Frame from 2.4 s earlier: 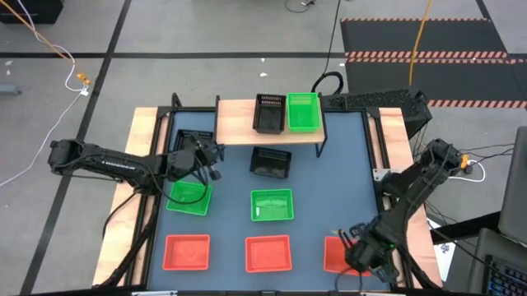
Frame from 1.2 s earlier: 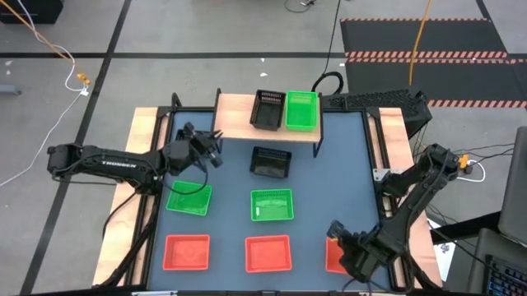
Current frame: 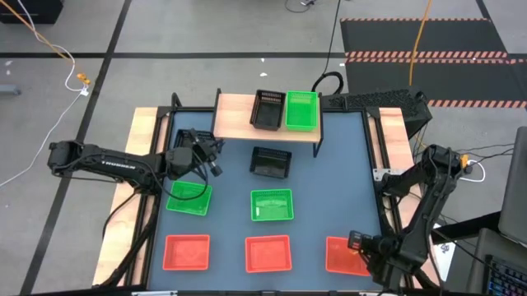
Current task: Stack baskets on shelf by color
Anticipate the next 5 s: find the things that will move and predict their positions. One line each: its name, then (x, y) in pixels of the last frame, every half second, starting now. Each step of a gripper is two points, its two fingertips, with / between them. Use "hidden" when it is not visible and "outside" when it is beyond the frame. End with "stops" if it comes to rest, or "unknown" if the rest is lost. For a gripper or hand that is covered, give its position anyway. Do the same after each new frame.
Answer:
red plastic basket: (348, 256) (348, 256) (349, 254) (351, 252) (353, 253) (327, 241) (297, 202) (267, 157) (238, 111) (236, 107) (233, 109)
robot's left gripper: (224, 141)/(225, 143) (223, 139)/(225, 141) (223, 139)/(225, 141) (223, 139)/(225, 141) (223, 139)/(225, 141) (223, 139)/(225, 141) (218, 130)/(220, 132) (216, 135)/(217, 137) (213, 140)/(214, 143) stops
robot's right gripper: (372, 249)/(367, 248) (374, 268)/(369, 267) (376, 272)/(371, 271) (377, 279)/(372, 278) (374, 266)/(369, 264) (348, 260)/(347, 260) (279, 203)/(279, 203) (235, 110)/(235, 110) (228, 118)/(228, 118) (230, 124)/(230, 124) (228, 123)/(230, 119)

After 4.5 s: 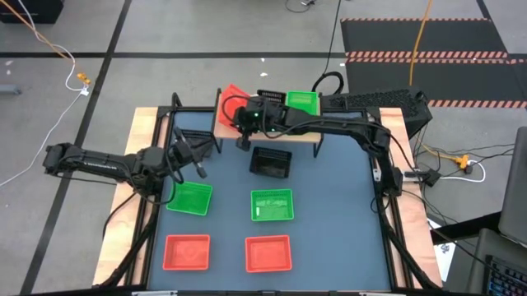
green plastic basket: (272, 205) (272, 205) (272, 205) (272, 205) (272, 205) (272, 203) (268, 179) (303, 83) (305, 101) (306, 106) (307, 109)
robot's right gripper: (230, 124)/(230, 124) (228, 123)/(230, 119) (254, 151)/(252, 145) (293, 194)/(288, 191) (292, 207)/(287, 205) (290, 207)/(288, 206) (283, 180)/(283, 179) (306, 105)/(307, 105) (304, 118)/(304, 118) (308, 120)/(309, 118) (300, 118)/(304, 110)

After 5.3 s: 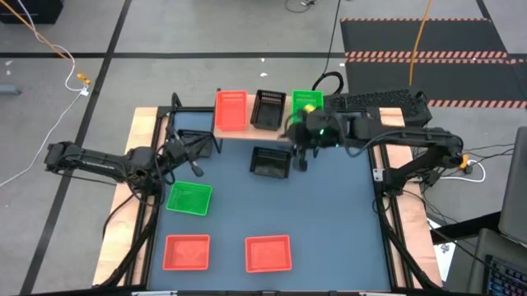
black plastic basket: (270, 162) (270, 162) (270, 162) (270, 162) (270, 162) (270, 162) (266, 161) (265, 161) (264, 161) (262, 164) (261, 175)
robot's left gripper: (207, 136)/(209, 138) (214, 153)/(216, 155) (200, 153)/(201, 155) (193, 153)/(194, 155) (196, 155)/(197, 157) (200, 156)/(201, 158) stops
robot's right gripper: (278, 146)/(278, 138) (256, 188)/(255, 180) (227, 195)/(226, 186) (254, 184)/(254, 177) (284, 178)/(281, 175) (286, 173)/(283, 170) (283, 168)/(281, 165) (281, 169)/(280, 167) (281, 169)/(278, 167) (277, 169)/(276, 168) (276, 192)/(275, 192)

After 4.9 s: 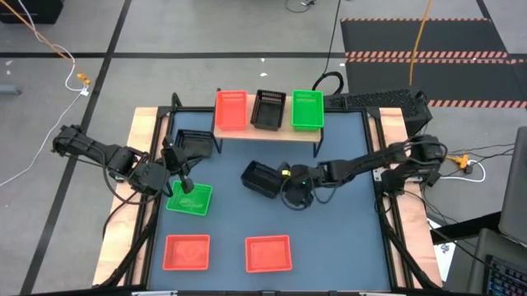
black plastic basket: (263, 179) (252, 158) (261, 133) (269, 108) (273, 97) (272, 103) (271, 105) stops
robot's left gripper: (202, 156)/(204, 158) (203, 156)/(204, 158) (203, 153)/(204, 156) (203, 154)/(204, 156) (203, 154)/(204, 156) (203, 154)/(204, 156) (201, 154)/(203, 156) (202, 155)/(203, 157) (202, 155)/(203, 157) (199, 155)/(201, 157) (196, 146)/(198, 148)
robot's right gripper: (277, 188)/(277, 188) (264, 175)/(264, 175) (266, 98)/(266, 98) (266, 110)/(267, 109) (271, 112)/(272, 111) (271, 113)/(273, 109) (265, 126)/(268, 119) (274, 122)/(275, 117) (264, 127)/(265, 123) (237, 171)/(237, 166) (216, 191)/(216, 186)

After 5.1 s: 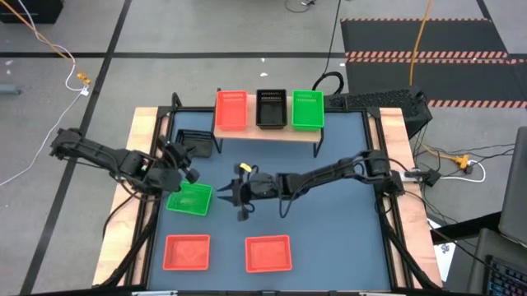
red plastic basket: (268, 253) (268, 253) (268, 253) (269, 253) (270, 253) (269, 249) (260, 216) (251, 173) (243, 140) (235, 107) (232, 103)
robot's left gripper: (196, 147)/(198, 149) (199, 160)/(201, 161) (202, 158)/(204, 160) (205, 161)/(206, 163) (212, 157)/(214, 159) stops
robot's right gripper: (217, 194)/(216, 189) (228, 208)/(227, 201) (241, 219)/(237, 212) (289, 253)/(282, 248) (292, 258)/(286, 255) (287, 251)/(285, 250) (272, 221)/(272, 221) (262, 200)/(262, 200) (254, 208)/(254, 208) (235, 134)/(235, 134) (228, 123)/(228, 123)

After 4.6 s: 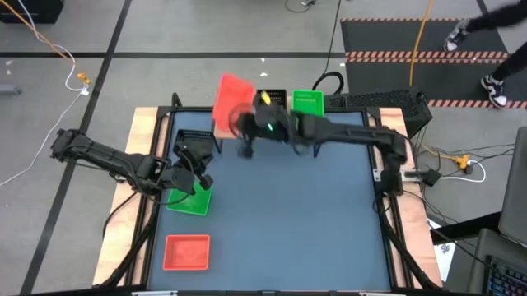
red plastic basket: (233, 100) (231, 104) (233, 103) (235, 106) stops
green plastic basket: (189, 198) (189, 198) (189, 198) (189, 198) (189, 198) (189, 198) (190, 198) (192, 196) (202, 188) (218, 191) (228, 203)
robot's left gripper: (212, 155)/(213, 157) (211, 156)/(212, 158) (211, 157)/(213, 158) (211, 157)/(213, 159) (210, 158)/(211, 160) (200, 151)/(201, 153) stops
robot's right gripper: (232, 124)/(232, 124) (229, 123)/(229, 123) (232, 120)/(232, 120) (237, 126)/(238, 122) (236, 135)/(237, 127) (212, 187)/(211, 179) (209, 198)/(204, 192) (210, 198)/(207, 193) (219, 201)/(219, 201) (238, 196)/(238, 196) (250, 206)/(250, 206)

